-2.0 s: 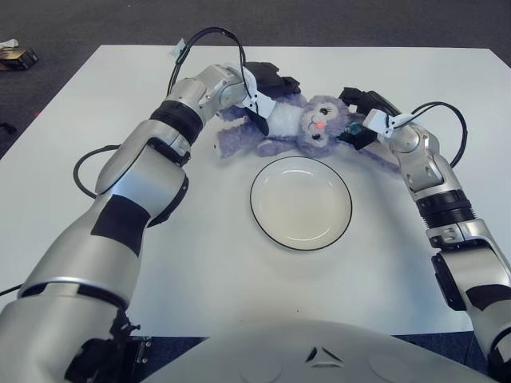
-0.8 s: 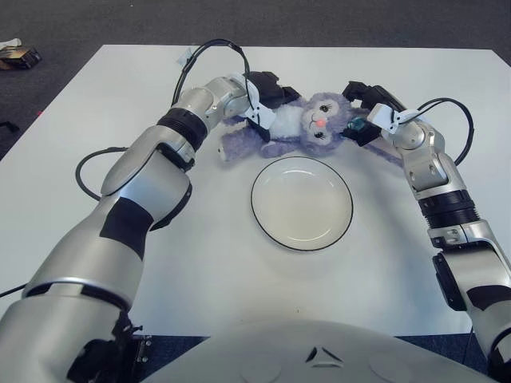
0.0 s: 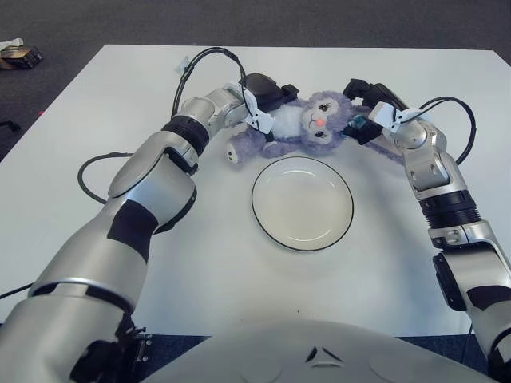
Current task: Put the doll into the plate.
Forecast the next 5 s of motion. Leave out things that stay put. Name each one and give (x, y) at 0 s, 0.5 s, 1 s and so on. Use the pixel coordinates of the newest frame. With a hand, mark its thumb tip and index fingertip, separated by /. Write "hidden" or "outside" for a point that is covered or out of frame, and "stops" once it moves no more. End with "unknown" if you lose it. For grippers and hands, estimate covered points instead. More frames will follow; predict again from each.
purple plush rabbit doll: (303, 126) (303, 126) (302, 125) (300, 124) (298, 123) (294, 121) (293, 126) (292, 131) (293, 134) (294, 135) (296, 138)
left robot hand: (271, 140)/(297, 97) (275, 138)/(293, 96) (276, 136)/(290, 95) (275, 133)/(287, 94) (271, 130)/(283, 92) (264, 124)/(279, 88) (259, 113)/(274, 86) (254, 102)/(269, 85) (251, 100)/(267, 85) (248, 100)/(263, 86) (250, 113)/(263, 93)
right robot hand: (343, 131)/(344, 93) (343, 130)/(344, 92) (342, 129)/(343, 91) (342, 128)/(341, 90) (339, 125)/(339, 89) (338, 124)/(337, 87) (342, 125)/(338, 87) (347, 127)/(340, 87) (351, 130)/(343, 89) (353, 133)/(343, 90) (353, 136)/(344, 94)

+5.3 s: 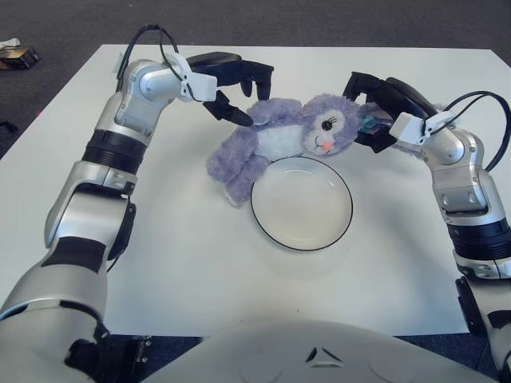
purple plush rabbit doll: (297, 140) (299, 138) (301, 137) (303, 136) (299, 132) (301, 132) stops
left robot hand: (252, 123)/(263, 99) (256, 125)/(269, 94) (260, 127)/(275, 89) (263, 128)/(280, 85) (263, 130)/(281, 84) (263, 131)/(278, 85) (263, 131)/(274, 87) (264, 132)/(270, 87) stops
right robot hand: (354, 139)/(345, 97) (353, 138)/(346, 99) (353, 138)/(347, 102) (352, 137)/(347, 104) (346, 133)/(348, 101) (341, 127)/(343, 85) (342, 123)/(343, 68) (342, 124)/(345, 59) (338, 137)/(330, 66) (332, 151)/(318, 83) (321, 161)/(303, 97)

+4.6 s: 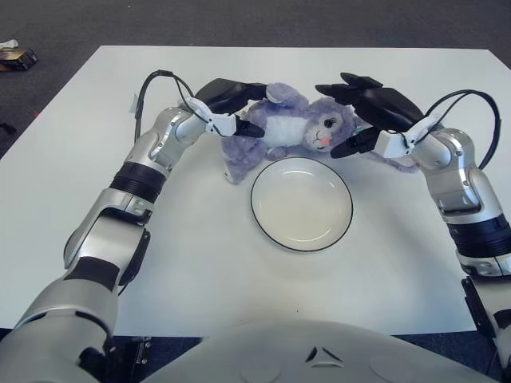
purple plush rabbit doll: (305, 132) (304, 132) (304, 129) (304, 126) (305, 126) (306, 124) (306, 123) (307, 122) (309, 121) (312, 121) (315, 122)
left robot hand: (264, 133)/(268, 90) (264, 132)/(267, 90) (265, 127)/(266, 94) (266, 123)/(263, 97) (267, 120)/(260, 96) (270, 116)/(260, 92) (271, 113)/(261, 89) stops
right robot hand: (331, 154)/(315, 87) (319, 163)/(300, 100) (312, 157)/(297, 96) (307, 151)/(295, 92) (305, 142)/(297, 87) (304, 136)/(301, 85) (305, 136)/(304, 89) (307, 137)/(306, 92) (309, 139)/(308, 97) (312, 136)/(313, 99) (315, 135)/(316, 99)

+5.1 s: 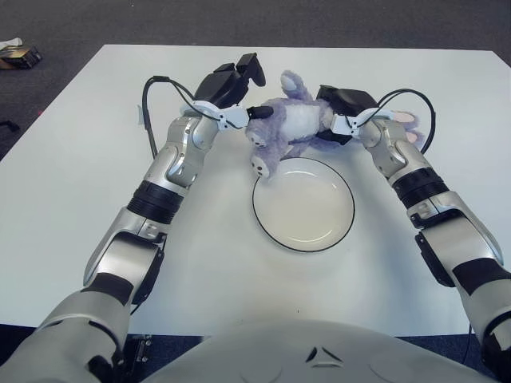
purple plush rabbit doll: (315, 122) (321, 121) (324, 117) (328, 112) (330, 106) (330, 109) (329, 121) (326, 134) (320, 145) (313, 155) (309, 162)
left robot hand: (273, 110)/(262, 85) (270, 107)/(259, 82) (266, 104)/(255, 79) (261, 100)/(249, 78) (253, 88)/(241, 65) (244, 82)/(233, 56) (237, 82)/(230, 48) (237, 83)/(232, 40) (237, 86)/(232, 40) (238, 89)/(232, 41) (240, 92)/(234, 42)
right robot hand: (316, 135)/(317, 99) (321, 134)/(323, 98) (330, 128)/(331, 90) (335, 123)/(337, 82) (340, 119)/(343, 72) (342, 123)/(344, 73) (342, 134)/(342, 82) (341, 145)/(339, 93) (339, 153)/(335, 103) (338, 162)/(331, 112) (337, 168)/(328, 119)

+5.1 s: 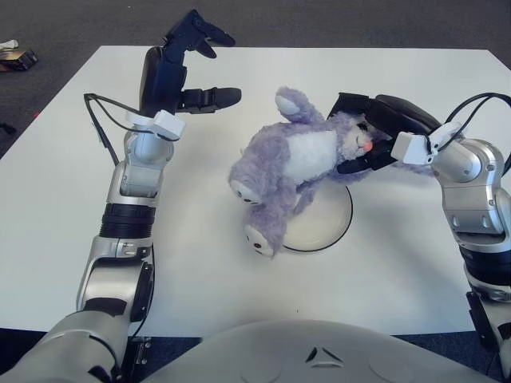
purple plush rabbit doll: (309, 162) (308, 170) (308, 171) (311, 177) (315, 182) stops
left robot hand: (241, 93)/(235, 43) (241, 93)/(234, 44) (240, 93)/(232, 45) (241, 90)/(233, 43) (242, 88)/(234, 42) (244, 87)/(237, 43) (247, 86)/(238, 45) (248, 86)/(239, 46) (249, 85)/(239, 46) (248, 87)/(238, 50) (246, 88)/(236, 54)
right robot hand: (337, 168)/(327, 119) (338, 173)/(319, 121) (342, 172)/(319, 117) (344, 176)/(318, 119) (346, 180)/(317, 121) (356, 173)/(321, 114) (368, 153)/(333, 89) (383, 122)/(356, 58) (399, 89)/(383, 26) (423, 68)/(406, 16) (446, 61)/(426, 20)

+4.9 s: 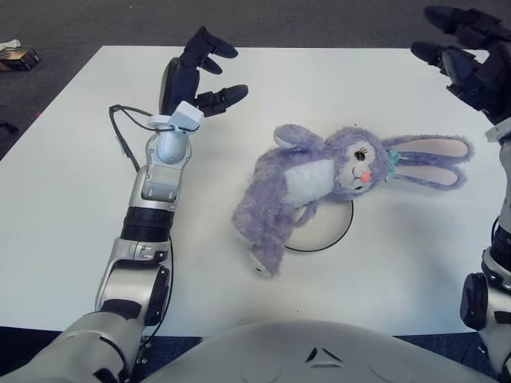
purple plush rabbit doll: (316, 183) (316, 183) (315, 183) (315, 180) (320, 156) (304, 135) (293, 128) stops
left robot hand: (248, 89)/(237, 54) (240, 87)/(229, 55) (239, 91)/(230, 61) (239, 97)/(229, 67) (238, 97)/(229, 67) (239, 97)/(230, 68) (239, 97)/(231, 68) (239, 99)/(231, 71) stops
right robot hand: (443, 54)/(424, 12) (455, 88)/(436, 54) (418, 128)/(413, 92) (396, 136)/(399, 111) (381, 148)/(380, 128) (364, 140)/(364, 123) (356, 125)/(353, 111) (355, 115)/(349, 101) (357, 113)/(350, 99) (352, 117)/(352, 92) (338, 128)/(335, 86)

